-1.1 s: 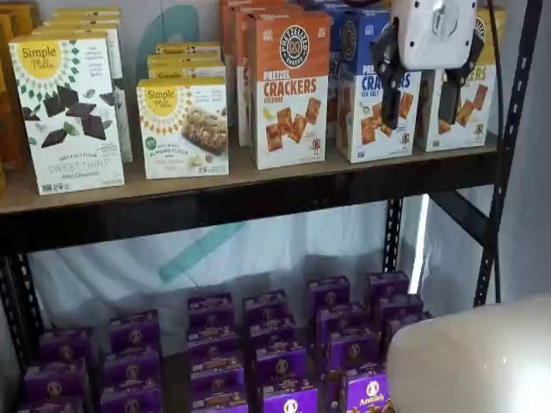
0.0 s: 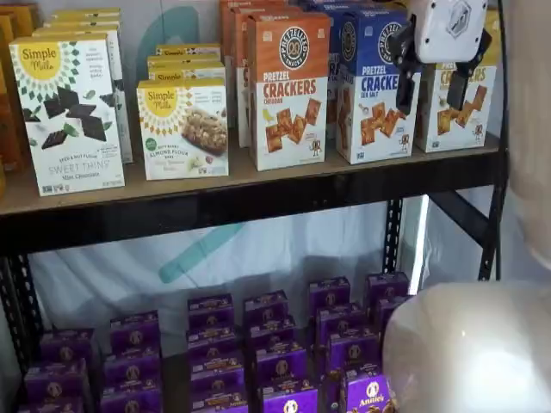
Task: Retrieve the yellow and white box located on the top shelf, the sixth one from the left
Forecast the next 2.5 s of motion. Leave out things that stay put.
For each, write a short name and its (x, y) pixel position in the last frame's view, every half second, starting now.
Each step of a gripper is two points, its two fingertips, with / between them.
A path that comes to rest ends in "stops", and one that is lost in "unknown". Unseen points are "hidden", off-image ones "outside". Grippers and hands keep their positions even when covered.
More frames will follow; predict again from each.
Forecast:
white gripper with black fingers: (404, 114)/(455, 110) (420, 100)/(466, 96) (433, 93)/(476, 89) (445, 87)/(485, 83) (450, 83)/(489, 79) (453, 81)/(491, 77)

